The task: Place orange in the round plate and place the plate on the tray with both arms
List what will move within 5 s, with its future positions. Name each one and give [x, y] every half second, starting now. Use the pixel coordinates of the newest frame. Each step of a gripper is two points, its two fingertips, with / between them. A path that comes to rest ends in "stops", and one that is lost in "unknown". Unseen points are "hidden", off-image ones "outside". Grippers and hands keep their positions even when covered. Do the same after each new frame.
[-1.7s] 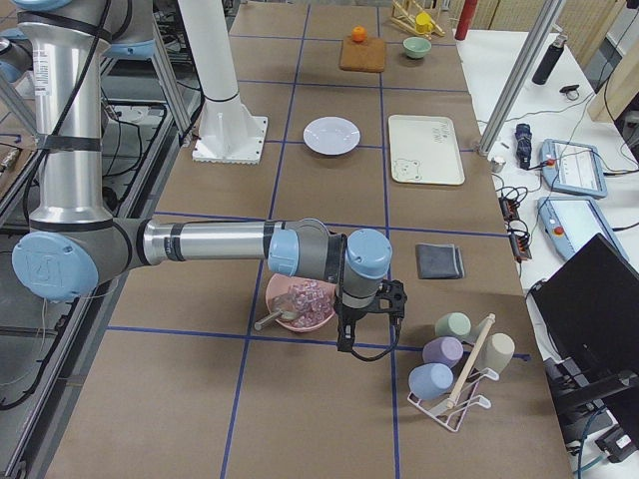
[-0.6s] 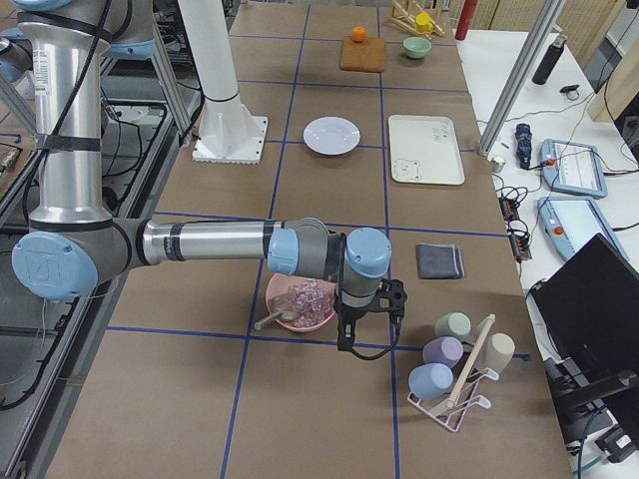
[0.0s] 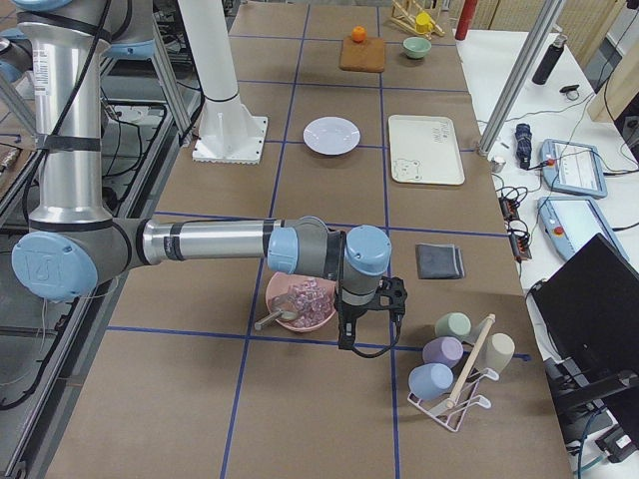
orange: [358, 34] [358, 34] [358, 34] [358, 34] [358, 34] [358, 34] [358, 34] [359, 41] [362, 56] [358, 75] [347, 100]
robot's left gripper: outside/[356, 2] outside/[357, 7] [363, 12]/[362, 20] [360, 26]/[360, 34] [360, 28]/[360, 37] [361, 32]/[361, 41] [359, 34]/[358, 42] [363, 32]/[363, 39] [373, 42]/[377, 50] [352, 86]/[358, 94] [341, 120]/[348, 129]
robot's right gripper: [344, 307]/[343, 343] [351, 298]/[351, 333] [351, 303]/[351, 338] [352, 304]/[353, 340] [353, 304]/[353, 339] [353, 303]/[353, 338] [353, 303]/[353, 338] [352, 303]/[352, 339] [352, 303]/[351, 339] [352, 300]/[352, 336] [354, 293]/[354, 329]

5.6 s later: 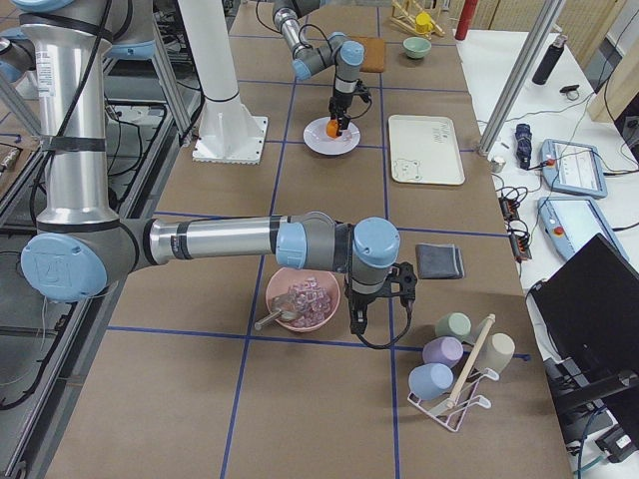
robot's left gripper: [333, 128]/[339, 138] [334, 125]/[342, 137] [354, 97]/[361, 106] [378, 72]/[385, 80] [391, 54]/[397, 63] [394, 44]/[398, 54] stops
robot's right gripper: [355, 290]/[355, 326] [362, 282]/[363, 317] [382, 231]/[384, 263] [387, 179]/[385, 205] [371, 151]/[365, 176] [356, 139]/[350, 162] [346, 132]/[340, 155] [343, 137]/[337, 159] [343, 136]/[337, 158] [340, 135]/[333, 157] [336, 134]/[330, 155]

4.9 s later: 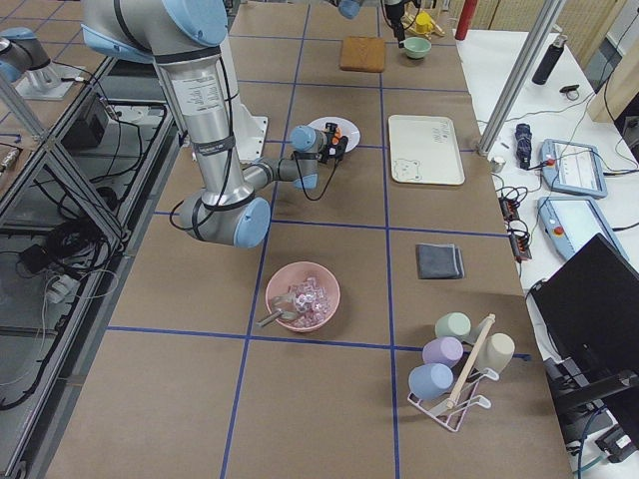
orange: [332, 133] [334, 130] [335, 127] [342, 120] [362, 120] [391, 124] [420, 129] [427, 133] [425, 137] stops
round white plate: [332, 136] [333, 133] [334, 130] [338, 122] [356, 120] [384, 125] [412, 129] [419, 134] [418, 139] stops
robot's left gripper: [397, 40]/[401, 50] [397, 40]/[401, 50] [396, 40]/[400, 51] [396, 40]/[400, 51] [396, 40]/[400, 50] [396, 40]/[400, 50] [396, 40]/[400, 51] [396, 40]/[400, 51] [396, 40]/[400, 51] [395, 40]/[400, 50] [387, 28]/[389, 37]
robot's right gripper: [337, 134]/[330, 156] [335, 131]/[328, 153] [335, 134]/[330, 148] [335, 135]/[334, 137] [346, 122]/[346, 125] [385, 121]/[384, 123] [414, 134]/[414, 136] [414, 140]/[413, 142] [415, 142]/[410, 153] [417, 157]/[411, 178] [393, 216]/[397, 240]

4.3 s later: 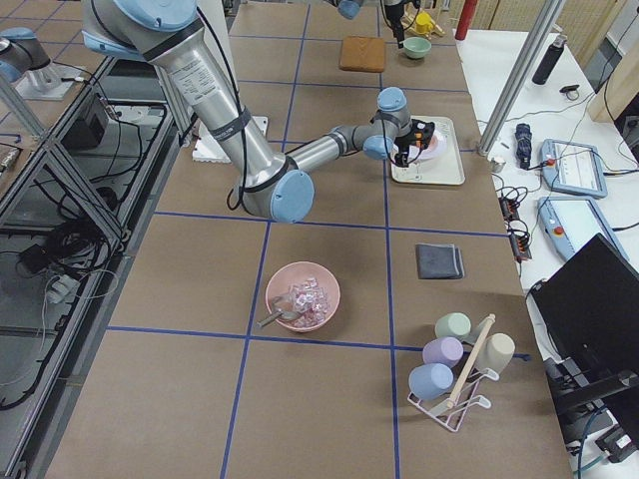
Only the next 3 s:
robot's left gripper: [396, 40]/[400, 50] [392, 35]/[395, 45] [376, 15]/[375, 24] outside/[354, 9] outside/[350, 3] stops
robot's right gripper: [415, 147]/[408, 166] [408, 184]/[407, 207] [367, 261]/[374, 289] [351, 306]/[354, 339] [357, 298]/[353, 333] stops

